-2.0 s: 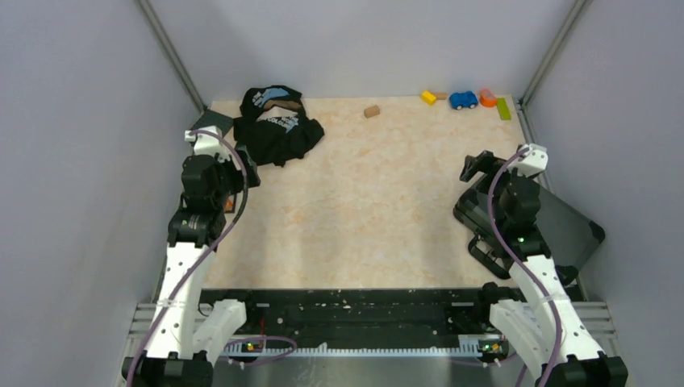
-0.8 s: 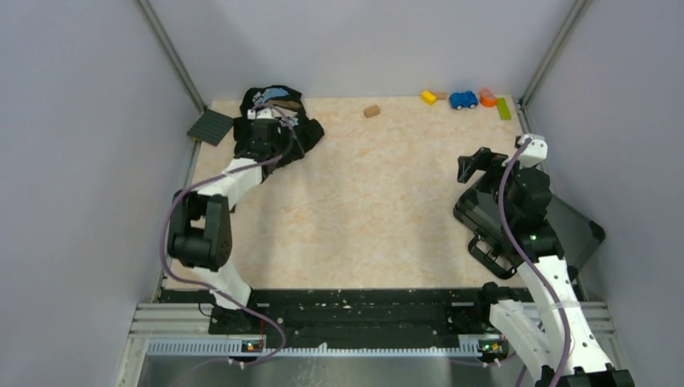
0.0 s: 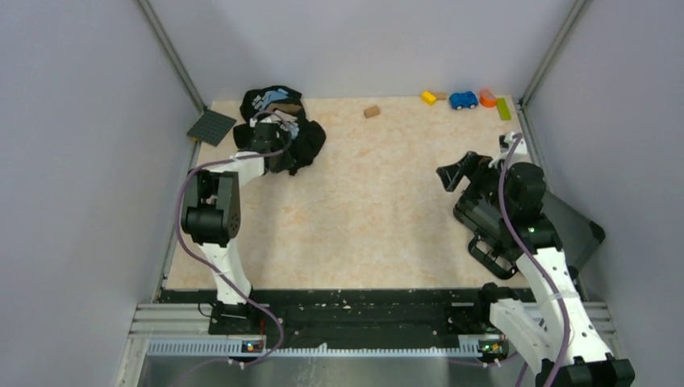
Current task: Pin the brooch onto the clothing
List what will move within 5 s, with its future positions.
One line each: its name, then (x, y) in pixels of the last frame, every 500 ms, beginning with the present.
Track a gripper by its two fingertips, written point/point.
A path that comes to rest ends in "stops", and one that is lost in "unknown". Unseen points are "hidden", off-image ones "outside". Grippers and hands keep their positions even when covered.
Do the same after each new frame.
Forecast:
black printed T-shirt: (280, 129) (297, 152) (336, 196) (344, 203) (344, 203) (346, 201) (364, 193) (379, 187) (379, 187) (379, 186) (372, 163)
robot's left gripper: (293, 163)/(293, 163) (340, 176)/(340, 176) (373, 223)/(384, 228) (323, 199)/(346, 201) (289, 225)/(311, 216) (296, 223)/(296, 223) (271, 198)/(272, 197) (308, 231)/(322, 226) (326, 229)/(342, 226) (323, 221)/(323, 221) (252, 145)/(252, 145)
robot's right gripper: (439, 168)/(464, 171) (420, 197)/(440, 201) (396, 211)/(411, 212) (396, 225)/(409, 226) (397, 231)/(413, 232) (407, 227)/(407, 227) (432, 162)/(432, 162) (442, 151)/(442, 151) (437, 156)/(437, 156) (444, 156)/(444, 156) (489, 105)/(489, 105)

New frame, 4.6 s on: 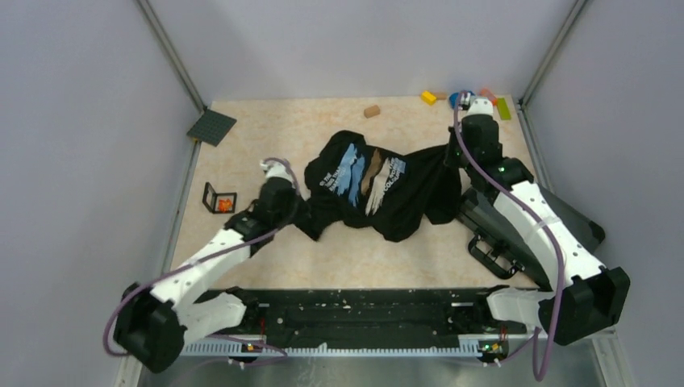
black printed T-shirt: (379, 184) (370, 158) (361, 132) (352, 115) (351, 168) (351, 173) (351, 173) (351, 173) (351, 173) (358, 172) (368, 171)
robot's left gripper: (309, 206)/(309, 206) (242, 140)/(242, 140) (250, 132)/(250, 132) (227, 77)/(227, 77) (291, 223)/(308, 222) (293, 218)/(312, 212) (304, 247)/(318, 242) (302, 242)/(317, 236) (312, 233)/(312, 233) (302, 206)/(302, 206) (284, 206)/(293, 200)
robot's right gripper: (449, 148)/(449, 148) (505, 97)/(505, 97) (505, 83)/(505, 83) (491, 24)/(491, 24) (454, 131)/(463, 134) (417, 163)/(437, 165) (402, 203)/(417, 203) (396, 207)/(412, 209) (386, 189)/(402, 190) (412, 176)/(412, 176) (408, 123)/(417, 122)

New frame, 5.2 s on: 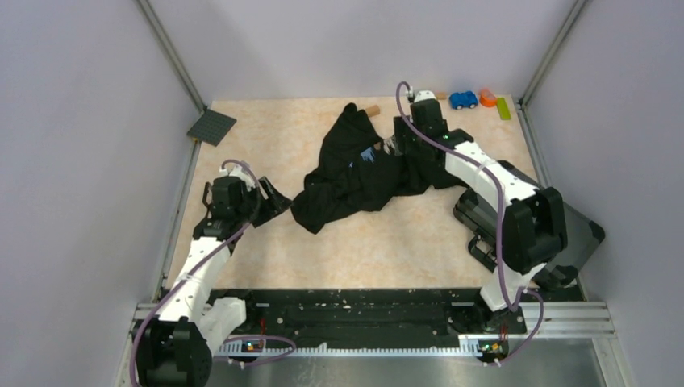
black printed T-shirt: (372, 171) (373, 171) (373, 171) (374, 171) (372, 170) (367, 166) (362, 168) (358, 169) (354, 170) stops
robot's left gripper: (277, 212)/(293, 203) (290, 240)/(304, 233) (307, 230)/(321, 228) (320, 222)/(322, 222) (309, 202)/(309, 202) (289, 157)/(289, 157) (269, 176)/(269, 176) (250, 173)/(250, 173) (247, 173)/(247, 173) (252, 174)/(252, 174) (253, 174)/(253, 174)
robot's right gripper: (398, 145)/(420, 142) (400, 189)/(420, 188) (398, 202)/(418, 201) (399, 205)/(419, 205) (399, 207)/(418, 206) (404, 193)/(426, 193) (400, 195)/(409, 195) (424, 159)/(424, 159) (416, 152)/(425, 151) (413, 182)/(425, 182) (403, 188)/(416, 190)

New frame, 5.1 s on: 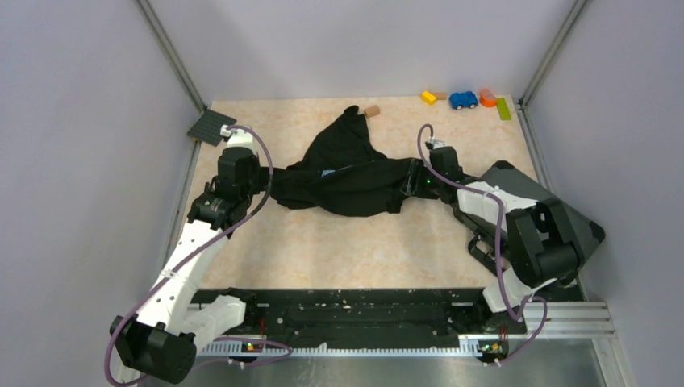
black printed T-shirt: (353, 174) (353, 174) (353, 174) (353, 174) (353, 173) (357, 163) (332, 144) (343, 177) (360, 126) (347, 106) (345, 179)
robot's left gripper: (253, 174)/(253, 174) (253, 174)/(253, 174) (253, 174)/(253, 174) (254, 174)/(254, 174) (253, 174)/(253, 174) (224, 147)/(224, 147) (161, 92)/(161, 92) (212, 73)/(212, 73) (238, 16)/(238, 16) (260, 108)/(260, 108) (298, 243)/(298, 243)
robot's right gripper: (402, 188)/(414, 190) (404, 190)/(412, 192) (404, 190)/(411, 190) (405, 185)/(413, 186) (409, 188)/(410, 188) (438, 129)/(438, 129) (505, 79)/(505, 79) (473, 74)/(473, 74) (479, 28)/(480, 28) (466, 108)/(466, 108) (447, 202)/(447, 202)

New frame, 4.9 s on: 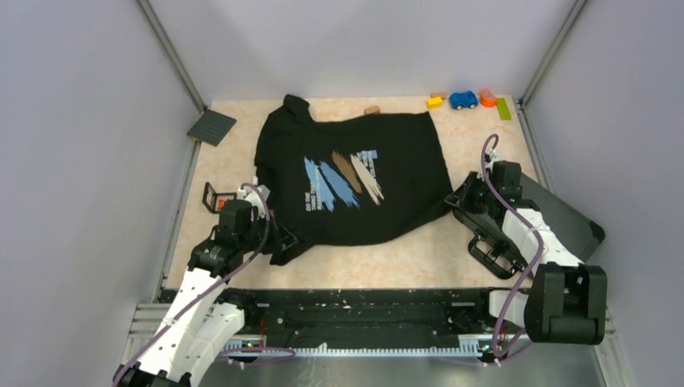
black printed T-shirt: (345, 177) (345, 189) (345, 194) stops
robot's left gripper: (297, 240)/(297, 240) (303, 277)/(310, 274) (301, 265)/(317, 262) (295, 218)/(314, 209) (243, 207)/(264, 191) (221, 219)/(238, 203) (217, 214)/(230, 201) (218, 205)/(230, 193) (222, 203)/(229, 196) (218, 194)/(223, 188) (219, 205)/(230, 194)
robot's right gripper: (447, 199)/(447, 199) (456, 210)/(457, 210) (451, 205)/(469, 213) (437, 200)/(455, 203) (425, 200)/(442, 200) stops

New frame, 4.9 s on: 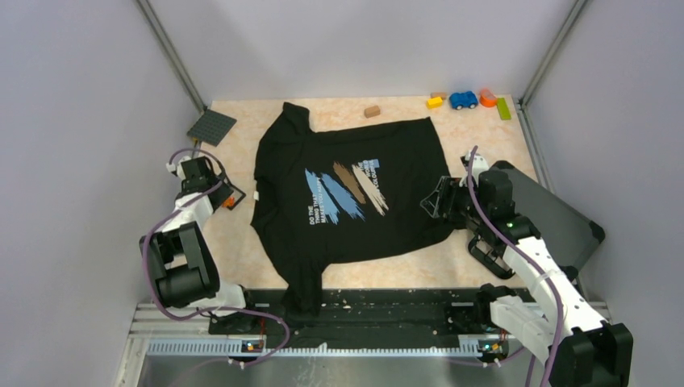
orange brooch: (228, 200) hidden hidden (230, 201) (230, 202) (230, 202) (230, 203) (230, 203) (267, 197) (321, 201) (394, 225)
robot's left gripper: (219, 202)/(228, 192) (223, 212)/(235, 199) (222, 210)/(235, 196) (222, 207)/(233, 194) (222, 206)/(233, 193) (222, 206)/(233, 195) (222, 207)/(233, 196) (223, 208)/(232, 200) (242, 202)/(251, 195) (311, 203)/(321, 204) (343, 215)/(350, 219)
robot's right gripper: (422, 202)/(439, 202) (422, 202)/(438, 202) (421, 203)/(438, 202) (420, 203)/(437, 203) (420, 204)/(437, 204) (420, 204)/(436, 204) (420, 204)/(436, 204) (420, 204)/(436, 204) (419, 204)/(436, 204) (389, 205)/(401, 205) (371, 207)/(380, 208)

